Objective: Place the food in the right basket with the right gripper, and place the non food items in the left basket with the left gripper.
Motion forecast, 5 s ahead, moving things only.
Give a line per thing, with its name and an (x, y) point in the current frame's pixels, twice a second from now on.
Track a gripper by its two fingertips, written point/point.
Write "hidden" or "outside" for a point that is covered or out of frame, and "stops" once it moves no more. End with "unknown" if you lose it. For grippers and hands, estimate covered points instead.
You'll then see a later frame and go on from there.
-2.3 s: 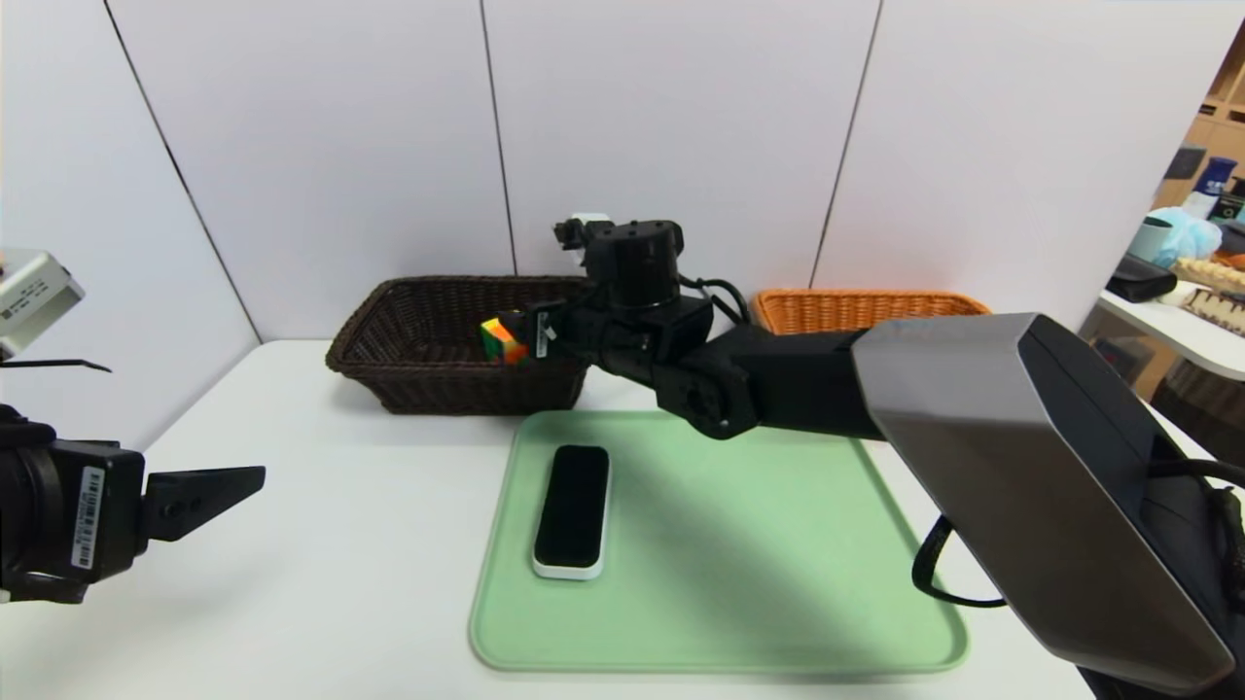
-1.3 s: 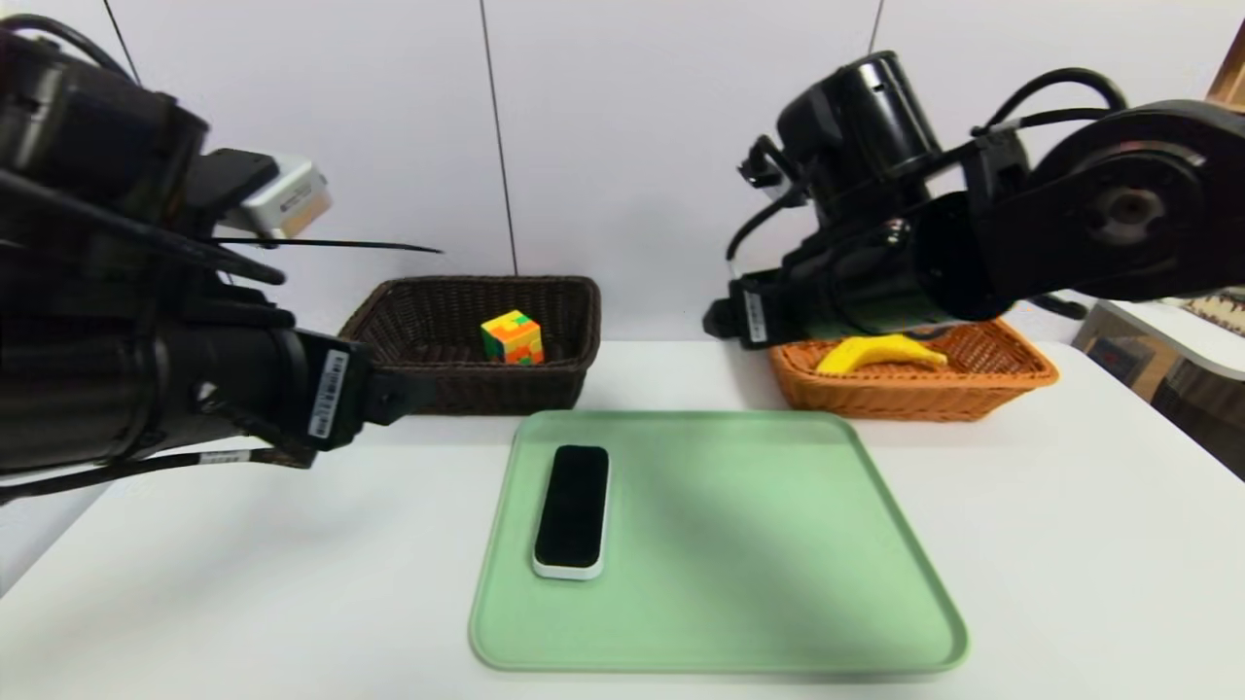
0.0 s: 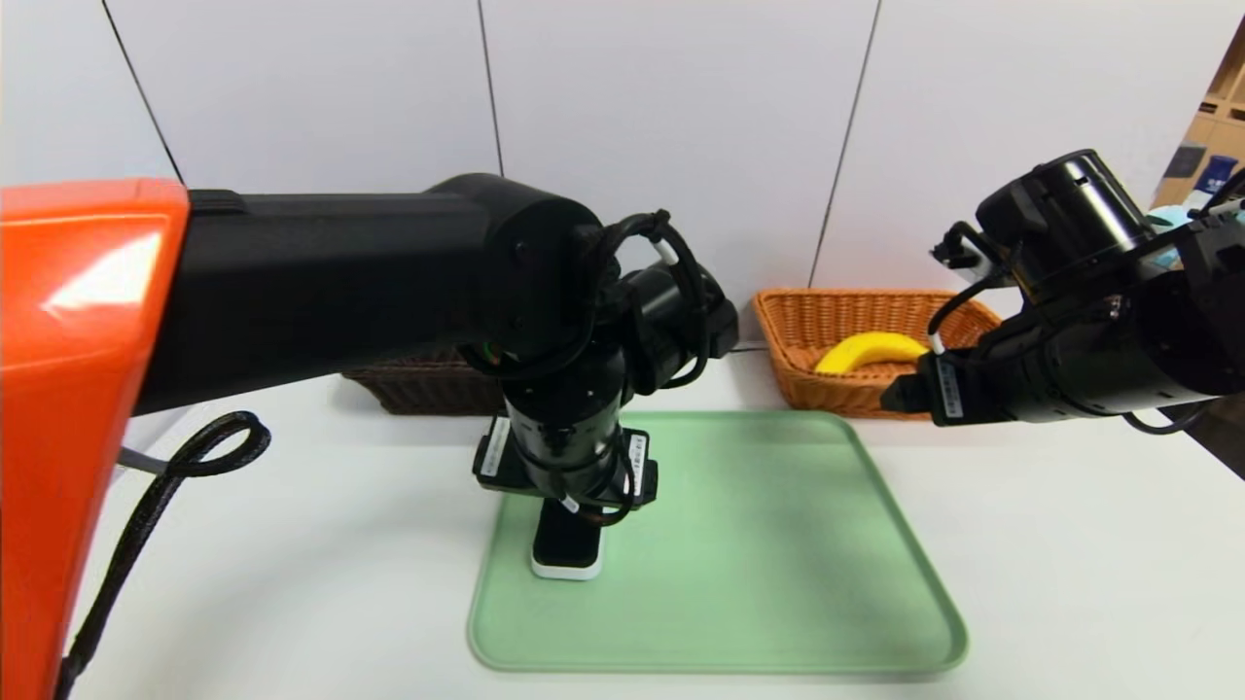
black and white eraser: (572, 511) (572, 511) (572, 511) (572, 511) (575, 511) (581, 507) (592, 496) (595, 485) (586, 406) (467, 243) (422, 242)
robot's left gripper: (513, 480)/(624, 497) (521, 494)/(627, 504) (524, 497)/(623, 503) (531, 501)/(622, 506) (552, 501)/(606, 504) (555, 492)/(610, 495) (568, 479)/(626, 483) (570, 470)/(623, 473) (552, 394)/(608, 395) (434, 235)/(484, 228) (387, 240)/(428, 232)
robot's right gripper: (899, 394)/(1014, 382) (891, 395)/(1004, 384) (888, 396)/(1000, 386) (878, 387)/(988, 378) (878, 387)/(988, 378) (877, 387)/(986, 378) (876, 388)/(985, 379) (876, 389)/(986, 380) (877, 392)/(987, 383) (878, 401)/(989, 393) (880, 407)/(991, 400)

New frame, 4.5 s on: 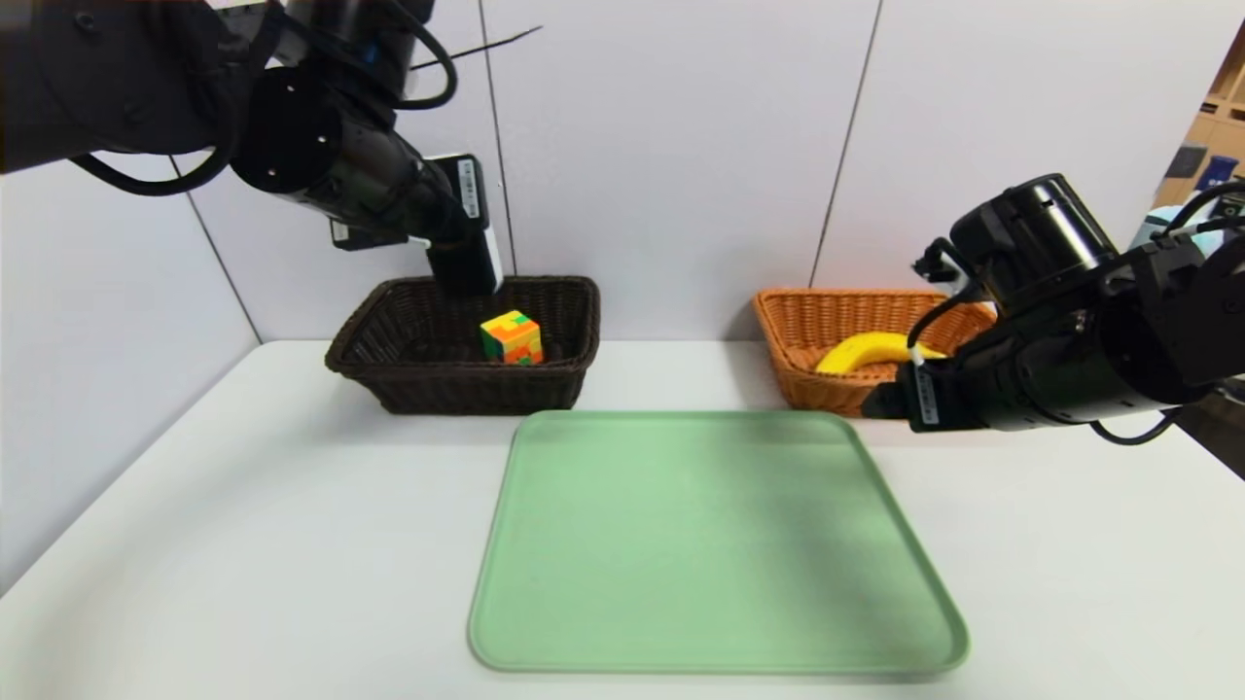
black and white eraser: (459, 231) (419, 242) (425, 286) (425, 290) (425, 288) (424, 286) (438, 312) (447, 323) stops
robot's left gripper: (427, 229)/(476, 222) (387, 244)/(428, 236) (400, 292)/(438, 287) (403, 303)/(441, 298) (393, 280)/(433, 275) (396, 285)/(436, 280) (399, 305)/(449, 299) (388, 301)/(458, 294) (304, 241)/(404, 245) (228, 293)/(348, 313) outside/(160, 337)
robot's right gripper: (879, 402)/(989, 394) (880, 407)/(991, 400) (878, 408)/(989, 400) (876, 408)/(986, 400) (873, 408)/(983, 400) (876, 407)/(986, 399) (876, 408)/(986, 400) (875, 408)/(984, 401) (873, 390)/(983, 380) (913, 367)/(1032, 357) (1051, 408)/(1195, 413)

